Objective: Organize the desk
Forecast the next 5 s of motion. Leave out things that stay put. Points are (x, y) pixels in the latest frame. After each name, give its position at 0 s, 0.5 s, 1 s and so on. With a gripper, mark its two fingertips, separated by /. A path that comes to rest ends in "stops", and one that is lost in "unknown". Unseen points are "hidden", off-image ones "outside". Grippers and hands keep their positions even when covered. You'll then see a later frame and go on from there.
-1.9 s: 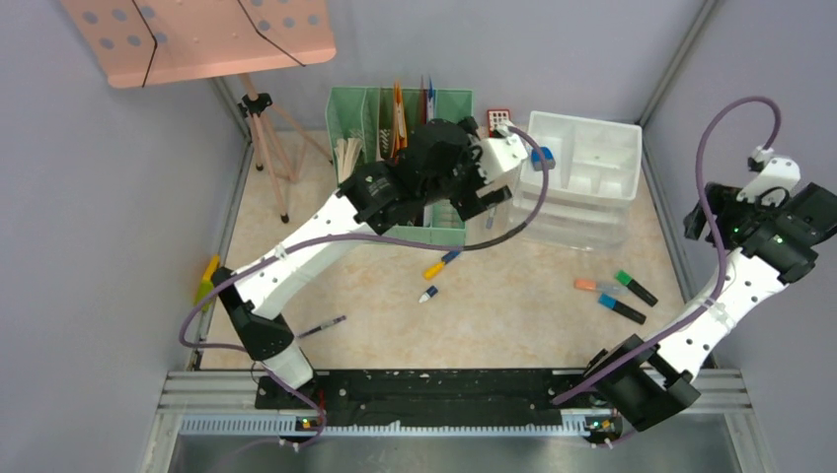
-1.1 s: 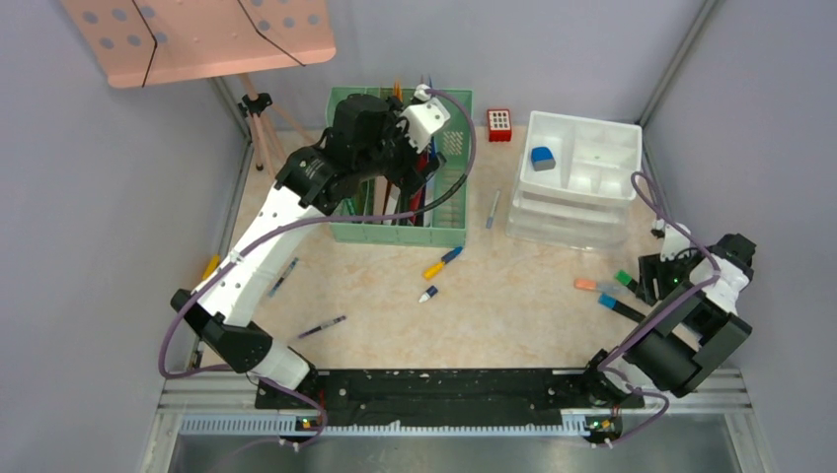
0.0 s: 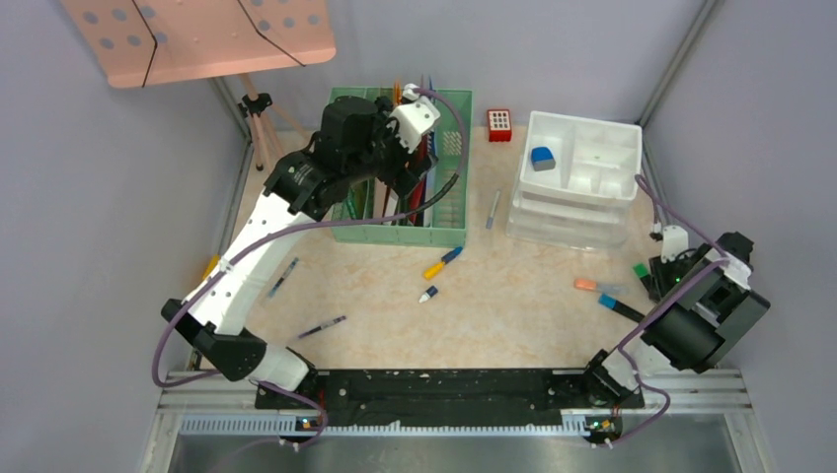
green-capped black highlighter: (647, 282) (686, 243) (633, 181) (571, 192) (570, 209) (570, 225) stops
robot's left gripper: (395, 138)/(424, 172) (390, 138)/(421, 172) (382, 134)/(416, 165) (357, 129)/(396, 156) (354, 130)/(394, 157) (355, 131)/(395, 158) (357, 131)/(396, 158) (360, 132)/(398, 159) stops
robot's right gripper: (653, 296)/(662, 294) (695, 257)/(705, 254) (639, 195)/(648, 189) (580, 204)/(586, 196) (583, 218)/(588, 211) (588, 217)/(600, 201) (660, 231)/(699, 218) (619, 317)/(646, 307) (621, 316)/(644, 301) (621, 319)/(639, 304) (629, 318)/(635, 313)

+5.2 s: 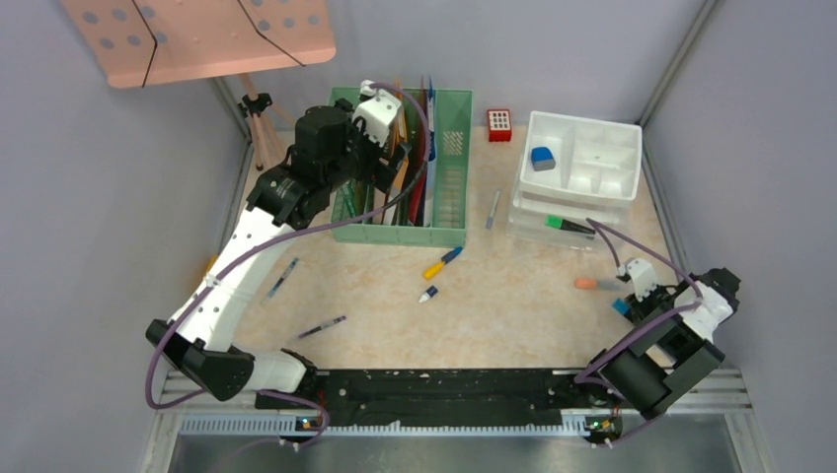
blue-capped black highlighter: (633, 316) (677, 269) (616, 209) (579, 204) (570, 207) stops
robot's right gripper: (638, 326)/(645, 320) (686, 286)/(695, 281) (621, 216)/(628, 208) (570, 206)/(575, 198) (576, 213)/(581, 205) (576, 217)/(587, 200) (584, 228)/(598, 209) (601, 299)/(620, 282) (624, 308)/(646, 300) (624, 306)/(643, 297) (604, 301)/(624, 281)

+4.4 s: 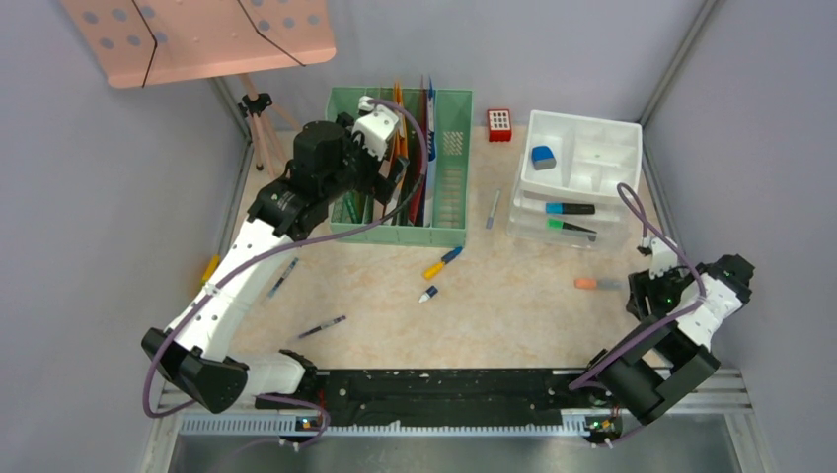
orange and grey highlighter: (598, 284) (597, 287) (596, 290) (583, 304) (579, 307) hidden hidden hidden hidden (560, 281) (553, 236)
robot's left gripper: (365, 148)/(401, 175) (368, 150)/(403, 176) (363, 149)/(398, 175) (364, 150)/(399, 176) (358, 151)/(393, 177) (358, 154)/(393, 180) (358, 154)/(393, 180) (360, 155)/(394, 181) (359, 155)/(393, 181) (354, 159)/(388, 185) (353, 159)/(388, 185)
robot's right gripper: (628, 308)/(649, 300) (604, 303)/(626, 285) (598, 298)/(614, 274) (588, 315)/(599, 290) (588, 328)/(599, 296) (571, 323)/(572, 289) (571, 316)/(569, 286) (573, 322)/(569, 302) (567, 319)/(566, 311) (549, 298)/(549, 290) (543, 236)/(544, 227)

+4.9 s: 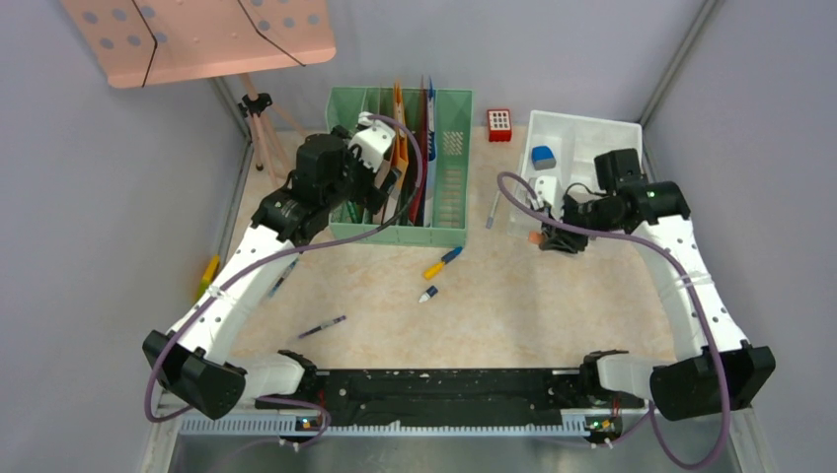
orange and grey highlighter: (552, 238) (557, 225) (562, 213) (562, 212) hidden hidden (561, 206) hidden hidden hidden hidden
robot's right gripper: (540, 246)/(542, 237) (555, 210)/(557, 202) (560, 214)/(564, 197) (552, 219)/(558, 201) (543, 272)/(547, 258) (543, 253)/(550, 240) (549, 234)/(556, 222) (556, 223)/(564, 210) (558, 224)/(566, 211) (553, 236)/(566, 217) (541, 260)/(572, 237)

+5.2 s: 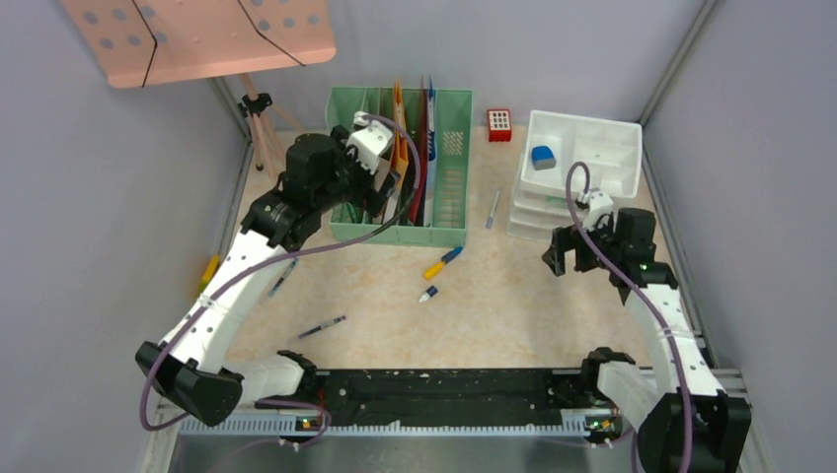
white plastic drawer organizer: (575, 179) (575, 179) (575, 179) (575, 179) (576, 179) (576, 182) (575, 190) (566, 205) (555, 217) (545, 221) (545, 221)
blue and grey eraser: (543, 158) (543, 158) (543, 158) (543, 158) (543, 158) (542, 161) (540, 169) (527, 185) (514, 194) (507, 193) (507, 193)
robot's left gripper: (360, 160)/(393, 188) (426, 155)/(454, 187) (475, 191)/(501, 220) (494, 206)/(520, 235) (497, 211)/(522, 239) (496, 210)/(521, 237) (494, 225)/(520, 249) (507, 256)/(533, 268) (494, 260)/(520, 276) (496, 288)/(514, 294) (513, 271)/(522, 270)
robot's right gripper: (544, 255)/(577, 244) (543, 236)/(570, 234) (588, 232)/(627, 228) (618, 198)/(662, 201) (627, 180)/(657, 185) (625, 186)/(640, 189) (626, 199)/(631, 200) (613, 226)/(619, 227) (585, 236)/(602, 240) (573, 241)/(589, 243) (574, 240)/(590, 242)

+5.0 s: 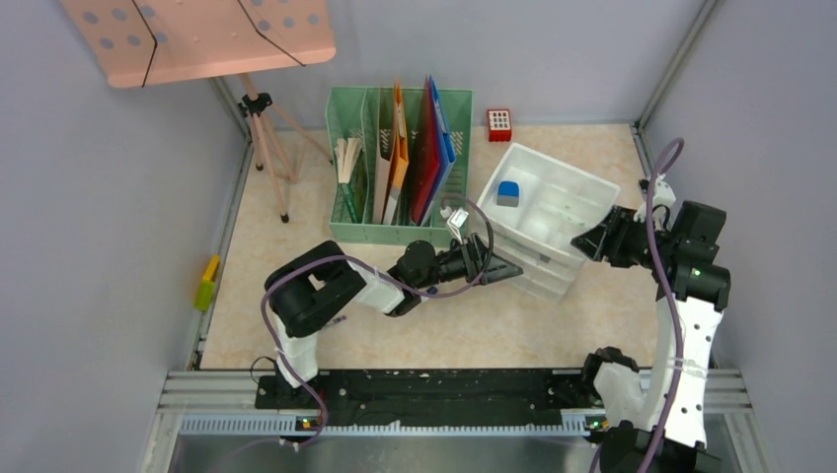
robot's left gripper: (513, 270)/(522, 269) (509, 269)/(520, 263) (512, 269)/(523, 261) (522, 266)/(529, 256) (524, 269)/(530, 259) (523, 273)/(528, 265) (516, 276)/(526, 278) (493, 242)/(510, 273) (483, 241)/(482, 281) (491, 240)/(481, 278) (493, 245)/(481, 279)

